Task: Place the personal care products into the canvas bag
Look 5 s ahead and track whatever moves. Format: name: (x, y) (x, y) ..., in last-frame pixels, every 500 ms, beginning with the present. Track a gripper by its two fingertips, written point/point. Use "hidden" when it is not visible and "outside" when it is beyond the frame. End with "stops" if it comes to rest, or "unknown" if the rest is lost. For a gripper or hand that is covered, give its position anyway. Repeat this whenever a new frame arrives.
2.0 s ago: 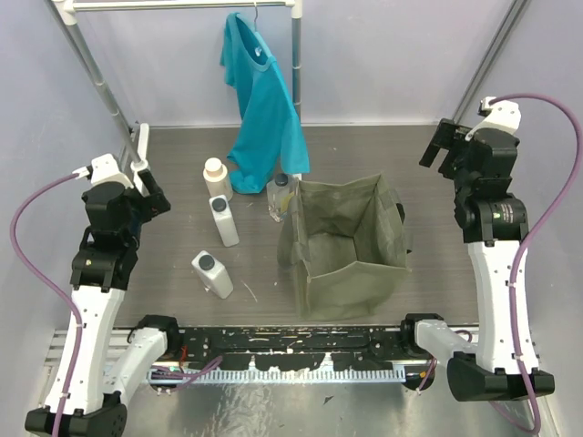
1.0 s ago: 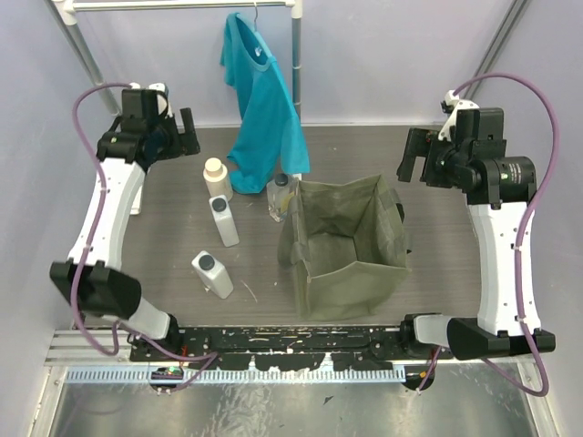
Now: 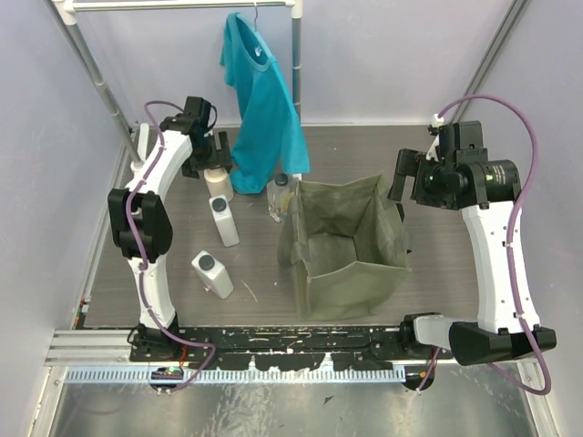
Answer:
beige round bottle: (218, 180) (219, 179) (220, 176) (237, 164) (265, 159) (318, 191) (325, 207) (323, 215) hidden hidden hidden
olive canvas bag: (344, 246) (344, 246) (344, 246) (345, 245) (345, 245) (346, 245) (347, 244) (345, 243) (344, 241) (340, 237) (338, 236)
left gripper: (226, 164)/(200, 169) (230, 168)/(201, 173) (231, 168)/(202, 171) (243, 154)/(225, 163) (265, 147)/(264, 164) (322, 180)/(320, 195) (337, 204)/(318, 207) (338, 216)/(314, 215) (340, 226)/(315, 228) (337, 235)/(312, 238) (340, 212)/(315, 224)
right gripper: (394, 199)/(416, 200) (388, 198)/(408, 200) (382, 197)/(401, 197) (379, 194)/(396, 194) (377, 190)/(392, 189) (379, 191)/(391, 189) (383, 193)/(394, 191) stops

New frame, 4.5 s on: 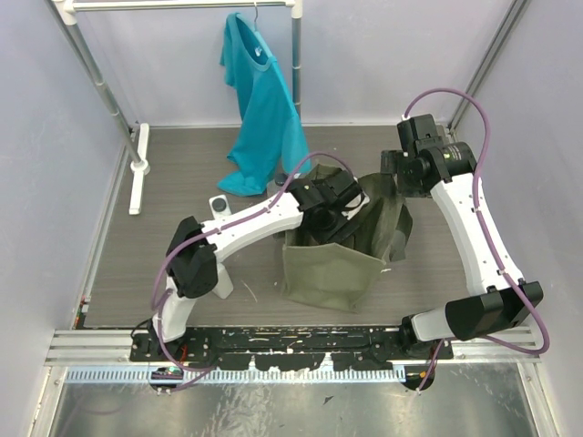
white rectangular bottle: (224, 221) (224, 221) (224, 221) (224, 221) (224, 221) (224, 221) (224, 221) (228, 214) (242, 162) (279, 141) (305, 196)
left gripper: (337, 235)/(312, 239) (340, 212)/(315, 224) (342, 190)/(319, 209) (312, 154)/(293, 185) (246, 196)/(203, 200) (242, 208)/(199, 213) (237, 214)/(210, 217) (238, 205)/(217, 210) (247, 146)/(247, 164) (278, 132)/(278, 148) (308, 181)/(303, 201)
right gripper: (387, 194)/(396, 193) (385, 195)/(395, 195) (383, 197)/(393, 196) (382, 198)/(392, 198) (382, 201)/(392, 200) (382, 202)/(392, 201) (383, 203)/(392, 202) (381, 202)/(390, 201) (378, 196)/(388, 195) (376, 190)/(386, 189) (377, 185)/(388, 184)

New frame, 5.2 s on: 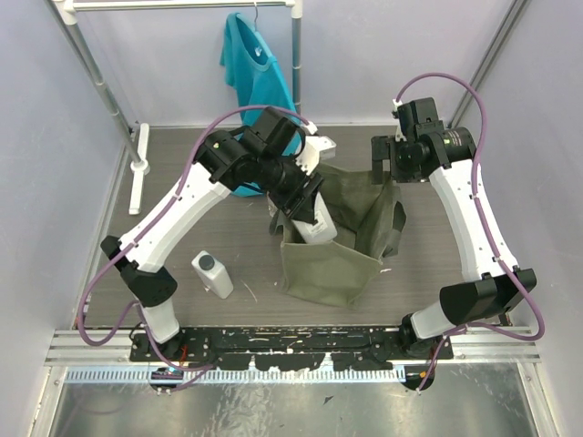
left gripper: (319, 202)/(310, 223) (324, 221)/(308, 237) (328, 238)/(306, 249) (328, 244)/(306, 252) (327, 250)/(305, 256) (326, 254)/(304, 259) (330, 245)/(305, 253) (337, 230)/(306, 245) (286, 156)/(268, 193) (280, 154)/(264, 189) (288, 172)/(273, 195)

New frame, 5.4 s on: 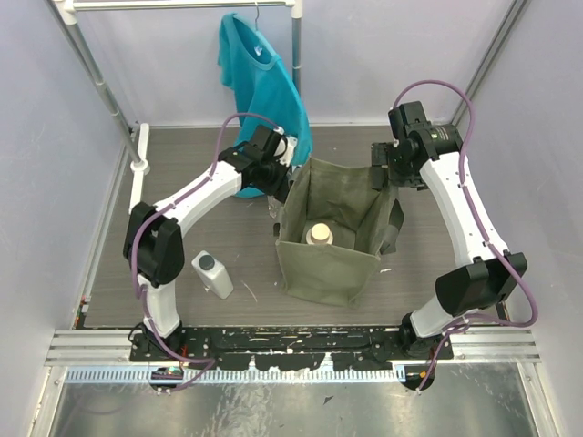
clear bottle with yellow label: (281, 198) (272, 190) (261, 182) (251, 174) (291, 166) (335, 190) hidden hidden hidden hidden hidden
left gripper: (292, 184)/(278, 198) (282, 175)/(268, 192) (269, 164)/(257, 186) (257, 153)/(245, 179) (282, 149)/(282, 176) (328, 169)/(326, 195) (346, 185)/(339, 209) (348, 197)/(335, 217) (349, 210)/(332, 225) (350, 214)/(331, 229) (354, 213)/(332, 232)

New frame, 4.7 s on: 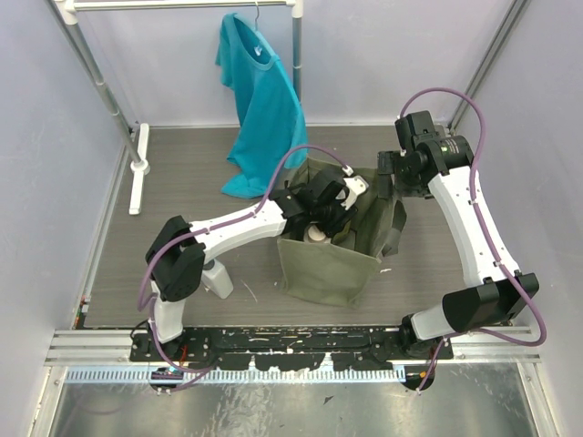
white rectangular bottle: (213, 275) (213, 275) (213, 275) (213, 275) (213, 275) (213, 275) (215, 273) (219, 270) (225, 262) (248, 184) (263, 156)
left gripper: (351, 215)/(332, 229) (356, 211)/(333, 233) (327, 183)/(309, 218) (272, 190)/(244, 215) (238, 214)/(196, 239) (226, 230)/(186, 265) (224, 242)/(190, 273) (228, 249)/(200, 272) (234, 251)/(211, 266) (253, 176)/(239, 194) (258, 145)/(257, 171)

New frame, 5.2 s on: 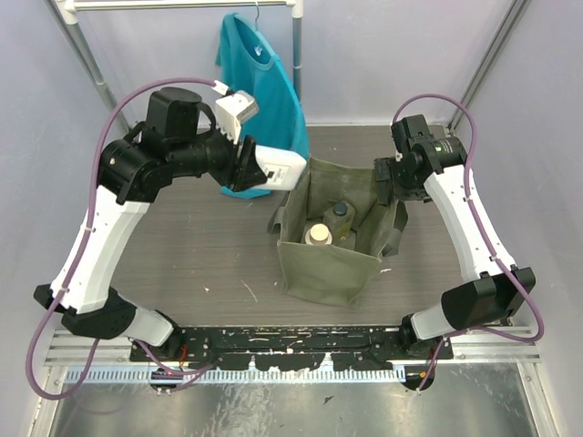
white rectangular bottle: (271, 168) (321, 209) (328, 240) (334, 259) hidden hidden hidden hidden hidden hidden (335, 259)
left gripper: (260, 156)/(261, 182) (310, 197)/(306, 222) (330, 227)/(315, 247) (339, 248)/(321, 266) (341, 247)/(323, 264) (343, 246)/(325, 262) (345, 247)/(327, 261) (346, 249)/(328, 263) (346, 248)/(325, 262) (342, 228)/(318, 250) (331, 186)/(312, 220)
right gripper: (383, 204)/(392, 202) (381, 202)/(391, 200) (381, 201)/(391, 199) (380, 203)/(390, 201) (381, 205)/(391, 203) (382, 206)/(392, 204) (382, 207)/(392, 205) (382, 208)/(392, 206) (381, 207)/(391, 205) (378, 201)/(389, 199) (373, 191)/(387, 188)

